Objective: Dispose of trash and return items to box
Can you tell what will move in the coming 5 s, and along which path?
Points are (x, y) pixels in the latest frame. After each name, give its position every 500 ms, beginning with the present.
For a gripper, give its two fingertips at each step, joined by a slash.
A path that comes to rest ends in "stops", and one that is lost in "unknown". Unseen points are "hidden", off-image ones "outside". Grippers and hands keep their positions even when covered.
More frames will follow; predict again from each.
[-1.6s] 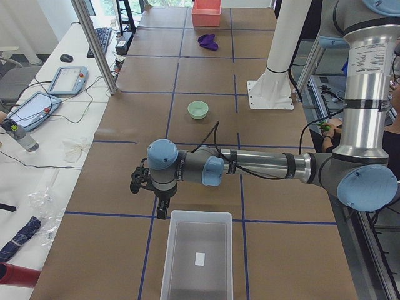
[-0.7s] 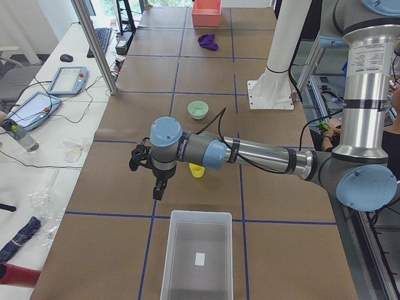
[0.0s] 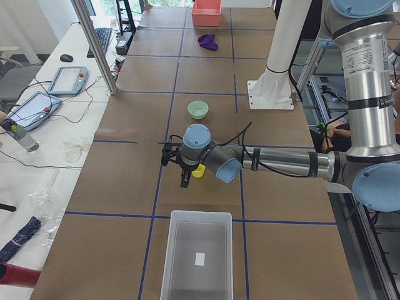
yellow cup: (197, 169) (197, 169) (197, 169) (197, 168) (196, 167) (196, 165) (196, 160) (197, 152) (191, 151) (178, 158) (164, 165)
robot's left gripper: (184, 184)/(187, 165) (191, 179)/(193, 160) (196, 179)/(197, 161) (198, 183)/(200, 166) (197, 181)/(198, 169) (196, 169)/(196, 168) (201, 157)/(201, 156) (199, 152)/(199, 152) (192, 154)/(192, 154) (179, 159)/(180, 158) (162, 168)/(162, 167)
robot's right gripper: (194, 3)/outside (194, 3)/outside (194, 3)/outside (194, 3)/outside (194, 3)/outside (194, 3)/outside (193, 2)/outside (195, 12)/(196, 8) (201, 25)/(201, 21) (207, 38)/(206, 33) (210, 42)/(208, 37)

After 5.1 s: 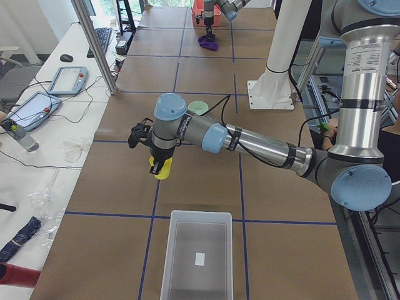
yellow cup: (161, 167) (168, 195) (176, 223) (184, 250) (194, 242) (200, 237) stops
purple cloth: (208, 42) (206, 35) (204, 28) (202, 21) (200, 13) (198, 6) (199, 3) (200, 1) (203, 1) (203, 5) (203, 8)
robot's left gripper: (157, 173)/(157, 173) (144, 206)/(144, 205) (154, 240)/(155, 239) (182, 253)/(182, 252) (192, 239)/(192, 239) (196, 243)/(196, 242) (190, 242)/(196, 231) (169, 233)/(181, 213) (152, 193)/(162, 174) (153, 165)/(161, 148) (161, 143)/(166, 127)
robot's right gripper: (210, 42)/(209, 39) (209, 41)/(209, 40) (207, 30)/(207, 30) (205, 13)/(205, 13) (202, 3)/(202, 2) outside outside outside outside outside (208, 1)/outside

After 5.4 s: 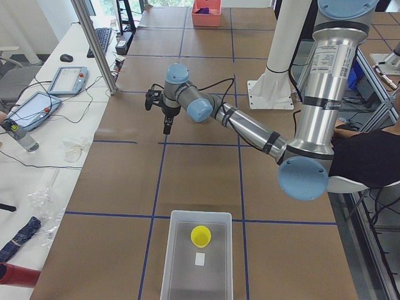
light green bowl: hidden (198, 110) (198, 110) (199, 108) (199, 107) (195, 107) (183, 110) (171, 114) (164, 136) (159, 167) (154, 197)
robot's left gripper: (173, 126)/(174, 111) (189, 117)/(188, 103) (198, 121)/(196, 109) (202, 124)/(201, 114) (202, 118)/(202, 117) (198, 112)/(198, 112) (183, 111)/(183, 110) (170, 122)/(170, 121) (157, 141)/(157, 140) (150, 175)/(150, 174) (150, 220)/(150, 220)
robot's right gripper: (205, 3)/outside (201, 8)/(202, 4) (199, 9)/(200, 5) (198, 8)/(198, 4) (198, 8)/(198, 4) (198, 8)/(199, 4) (200, 7)/(201, 3) (202, 6)/(202, 2) (202, 6)/(201, 2) (205, 2)/outside (205, 2)/outside

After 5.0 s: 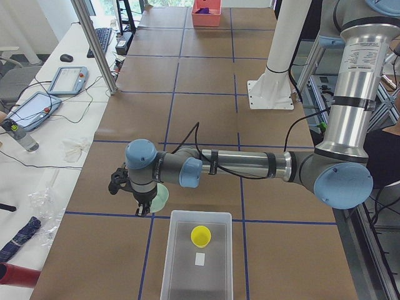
light green bowl: (154, 197) (181, 252) (187, 264) (190, 273) (194, 281) stops
robot's left gripper: (150, 221)/(150, 220) (172, 267)/(173, 266) (188, 292)/(188, 290) (179, 296)/(186, 275) (165, 267)/(173, 241) (165, 230)/(171, 206) (169, 213)/(173, 191) (171, 213)/(174, 191) (174, 217)/(176, 195) (176, 217)/(179, 195) (179, 214)/(183, 192)

